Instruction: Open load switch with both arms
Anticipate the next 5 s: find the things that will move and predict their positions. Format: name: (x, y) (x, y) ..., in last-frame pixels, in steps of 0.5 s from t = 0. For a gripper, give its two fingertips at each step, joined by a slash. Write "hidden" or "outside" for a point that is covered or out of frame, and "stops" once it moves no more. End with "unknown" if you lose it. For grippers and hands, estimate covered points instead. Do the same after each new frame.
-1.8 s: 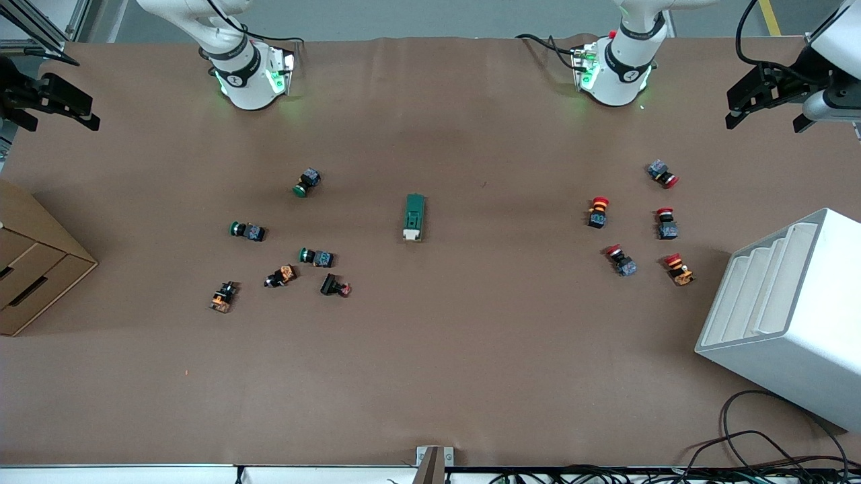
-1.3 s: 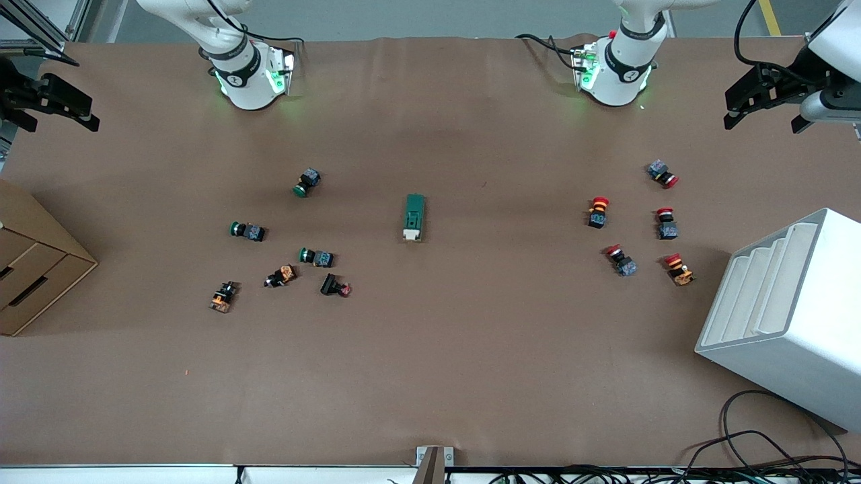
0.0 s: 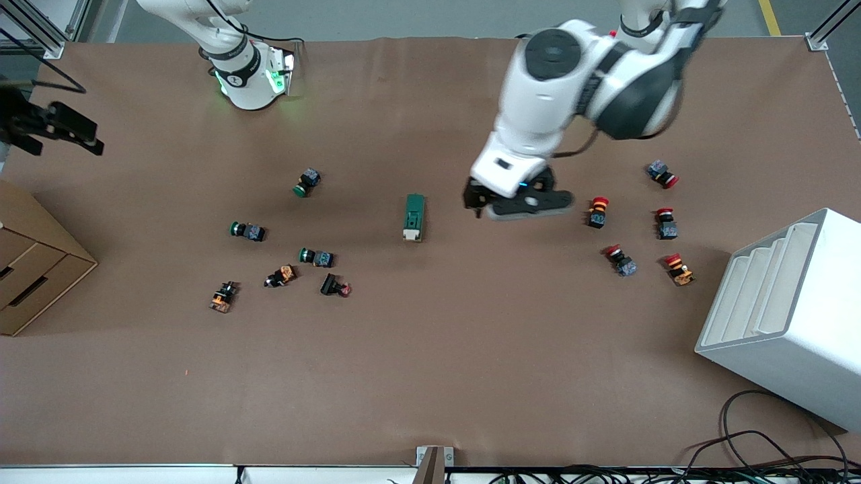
robot's left gripper: (479, 214)/(525, 209) (427, 204)/(467, 197) (407, 183)/(442, 180) (408, 175)/(439, 172) (408, 171)/(439, 169) (405, 182)/(436, 181) (403, 193)/(435, 192) stops
robot's right gripper: (42, 150)/(100, 150) (91, 192)/(143, 192) (165, 211)/(211, 223) (256, 211)/(290, 239) (334, 220)/(354, 254) (382, 214)/(393, 248) (400, 213)/(405, 247) (410, 207)/(414, 242) (409, 207)/(413, 241) (405, 196)/(410, 230) (406, 182)/(413, 217)

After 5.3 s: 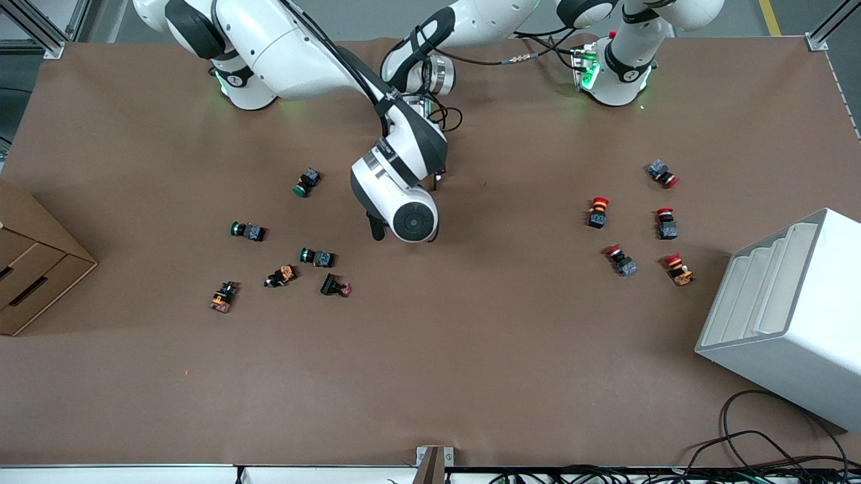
robot's left gripper: (403, 191)/(434, 190) (403, 191)/(434, 190) (403, 191)/(434, 190) (403, 191)/(434, 191) (402, 192)/(434, 191) (402, 192)/(434, 192) (399, 189)/(431, 186) (393, 199)/(428, 189) (438, 235)/(480, 216) (505, 262)/(549, 240) (573, 273)/(618, 249)
robot's right gripper: (407, 176)/(413, 210) (406, 170)/(413, 204) (404, 165)/(412, 198) (404, 166)/(412, 199) (404, 166)/(412, 199) (400, 175)/(410, 209) (353, 215)/(378, 245) (253, 240)/(291, 260) (150, 244)/(196, 248) (82, 232)/(133, 231) (46, 218)/(102, 218)

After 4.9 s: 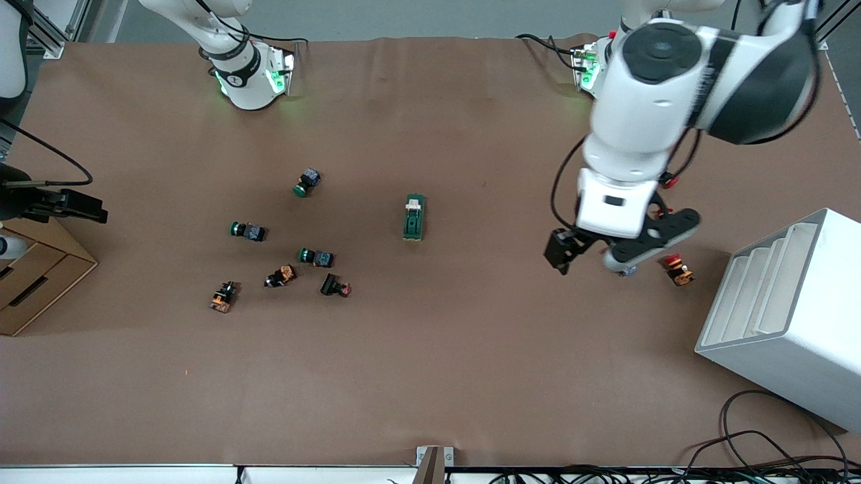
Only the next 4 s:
robot's left gripper: (565, 271)/(611, 248) (658, 252)/(706, 236) (739, 190)/(797, 183) (768, 153)/(829, 147) (783, 141)/(847, 138) (780, 132)/(845, 131) (766, 125)/(831, 124) (766, 123)/(830, 122) (751, 127)/(813, 127)
robot's right gripper: (48, 218)/(103, 218) (57, 206)/(112, 205) (56, 191)/(111, 189) (43, 167)/(100, 166) (32, 148)/(91, 147) (35, 146)/(93, 144) stops

